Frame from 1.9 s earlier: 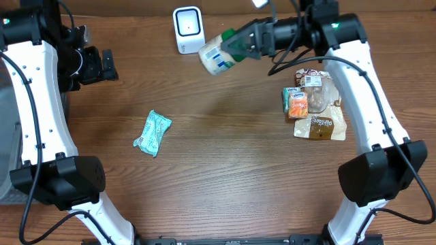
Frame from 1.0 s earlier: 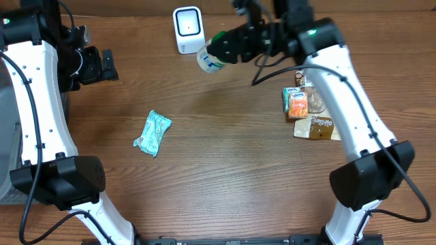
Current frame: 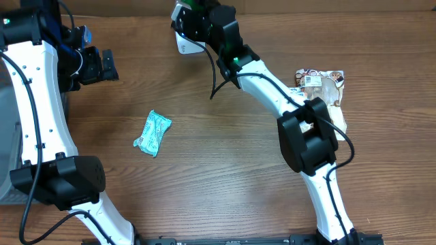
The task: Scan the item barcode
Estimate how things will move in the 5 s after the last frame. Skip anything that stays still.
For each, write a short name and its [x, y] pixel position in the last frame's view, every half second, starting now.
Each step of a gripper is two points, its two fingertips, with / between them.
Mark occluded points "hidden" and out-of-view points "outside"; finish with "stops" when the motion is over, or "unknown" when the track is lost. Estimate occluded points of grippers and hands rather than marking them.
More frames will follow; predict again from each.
jar with green lid: [193, 3] [196, 12] [192, 10] [191, 10] hidden [220, 101] [254, 108] [270, 104] [272, 108] stops
robot's right gripper: [184, 13]/outside [191, 23]/[193, 6] [188, 23]/[190, 7] [182, 26]/[185, 9] [172, 42]/[181, 21] [213, 107]/[223, 93] [250, 102]/[263, 93] [258, 99]/[272, 91] [260, 109]/[278, 100] [257, 83]/[284, 71] [248, 67]/[279, 64]

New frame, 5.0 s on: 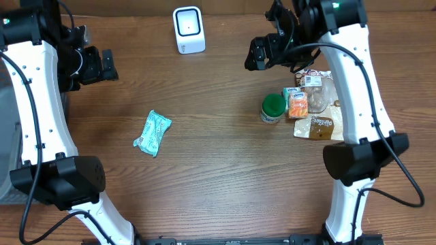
teal wipes packet: [153, 133] [153, 133] [153, 133] [153, 133] [153, 133] [153, 133] [153, 133] [161, 135] [190, 134] stops
robot's right gripper: [248, 67]/[279, 64] [235, 71]/[264, 67] [193, 91]/[217, 86] [163, 111]/[182, 109] [159, 120]/[177, 119] [156, 125]/[174, 122] [159, 126]/[168, 124] [174, 126]/[174, 126] [194, 124]/[205, 120] [222, 122]/[236, 122] [214, 141]/[222, 141]

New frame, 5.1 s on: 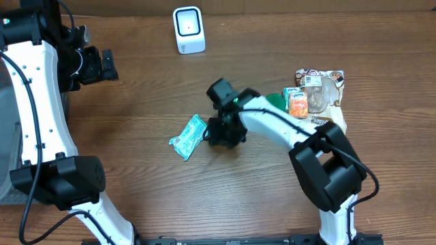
teal wipes packet: [190, 137] [189, 136] [189, 135] [187, 135] [181, 135] [189, 131] [204, 120] [204, 122] [205, 125] [204, 126] [207, 122]
robot's right gripper: [211, 145]/[219, 145] [204, 127]/[212, 128] [197, 125]/[212, 125] [185, 135]/[197, 134] [185, 135]/[187, 135] [198, 128]/[198, 128] [212, 120]/[212, 120] [205, 122]/[227, 121] [206, 111]/[221, 100] [205, 115]/[213, 109] [217, 114]/[217, 114]

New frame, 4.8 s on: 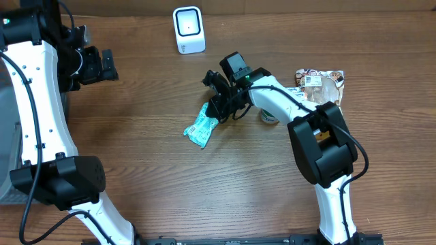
teal wipes packet: [203, 125] [212, 118] [212, 123] [213, 124] [213, 124] [201, 132] [212, 118] [223, 104] [232, 95] [221, 14] hidden
robot's right gripper: [210, 114]/[210, 114] [221, 110]/[221, 110] [214, 129]/[229, 130] [221, 117]/[233, 118] [217, 120]/[226, 118] [209, 129]/[210, 129] [212, 117]/[212, 117] [241, 92]/[242, 92] [244, 94]/[244, 94] [233, 12]/[233, 12] outside

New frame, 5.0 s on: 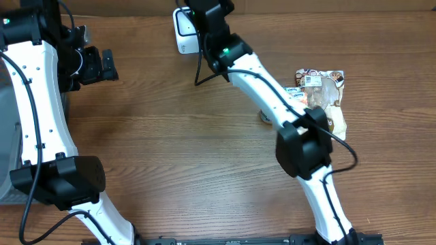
teal wipes packet: hidden [193, 10] [194, 9] [194, 7] hidden [238, 51] [286, 88] [289, 109] [292, 129] stops
robot's right gripper: outside [200, 12]/[200, 12] [198, 8]/[198, 8] [197, 6]/[197, 6] outside [242, 28]/[242, 28] [302, 87]/[302, 87] [306, 114]/[312, 115] [298, 104]/[311, 104] [295, 97]/[332, 91] [310, 114]/[351, 103]

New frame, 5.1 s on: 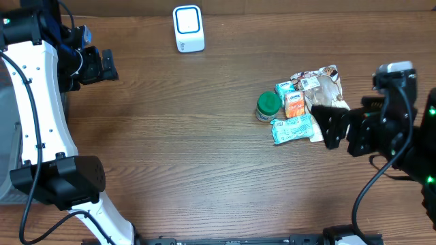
robot's left gripper: [82, 88]/[118, 77] [82, 88]/[118, 77] [82, 88]/[118, 77] [82, 88]/[118, 77] [82, 88]/[118, 77] [82, 88]/[118, 77] [83, 86]/[120, 77] [101, 127]/[141, 123] [105, 142]/[147, 144] [116, 122]/[155, 127] [118, 142]/[155, 145]
robot's right gripper: [315, 110]/[358, 99] [320, 97]/[367, 84] [304, 133]/[343, 121] [294, 144]/[329, 133] stops

